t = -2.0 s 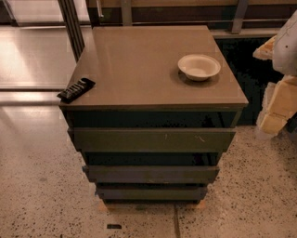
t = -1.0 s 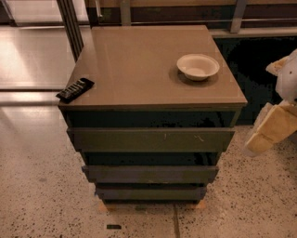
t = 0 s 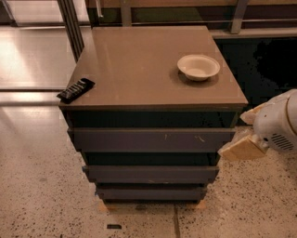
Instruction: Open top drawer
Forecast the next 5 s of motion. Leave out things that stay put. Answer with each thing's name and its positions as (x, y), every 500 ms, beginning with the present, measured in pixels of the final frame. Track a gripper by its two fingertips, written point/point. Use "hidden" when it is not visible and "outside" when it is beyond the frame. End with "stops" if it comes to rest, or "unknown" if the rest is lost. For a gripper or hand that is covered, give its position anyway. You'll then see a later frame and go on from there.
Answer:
robot gripper: (219, 152)/(241, 117) (226, 141)/(232, 129) (228, 139)/(230, 136) (226, 146)/(227, 143) (219, 156)/(221, 153) (215, 149)/(217, 147) (215, 148)/(217, 145) (210, 144)/(212, 141) (206, 139)/(207, 137) (203, 135)/(205, 133) (202, 131)/(204, 128)

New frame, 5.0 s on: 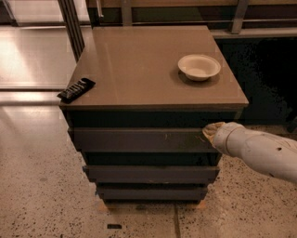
robot gripper: (202, 131)/(204, 128) (203, 129)/(205, 127) (203, 128)/(205, 126) (204, 126)/(206, 124) (206, 124)/(208, 122) (206, 122)/(208, 120) (205, 123)/(207, 120) stops

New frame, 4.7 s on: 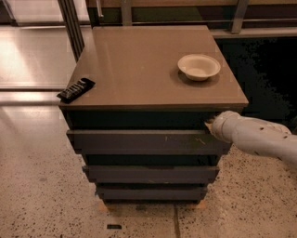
gray top drawer: (151, 142) (151, 143) (151, 143) (151, 143) (151, 144) (151, 146) (151, 148) stops
robot gripper: (204, 123)/(206, 120) (204, 123)/(206, 121) (204, 123)/(205, 121) (203, 123)/(204, 121) (201, 125)/(203, 123) (203, 131)/(205, 129) (207, 136)/(208, 134) (207, 139)/(209, 138) (203, 142)/(205, 140) (198, 133)/(200, 131) (197, 133)/(199, 131)

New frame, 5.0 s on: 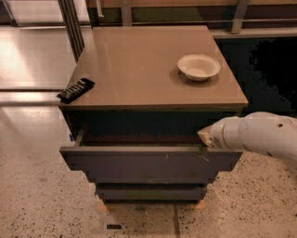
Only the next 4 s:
gray top drawer: (151, 150) (151, 150) (151, 152) (151, 154) stops
robot gripper: (197, 133)/(199, 131) (193, 138)/(194, 136) (193, 142)/(194, 141) (196, 148)/(197, 146) (199, 157)/(200, 155) (201, 159)/(203, 157) (202, 159)/(203, 157) (200, 160)/(206, 155) (194, 164)/(213, 150)

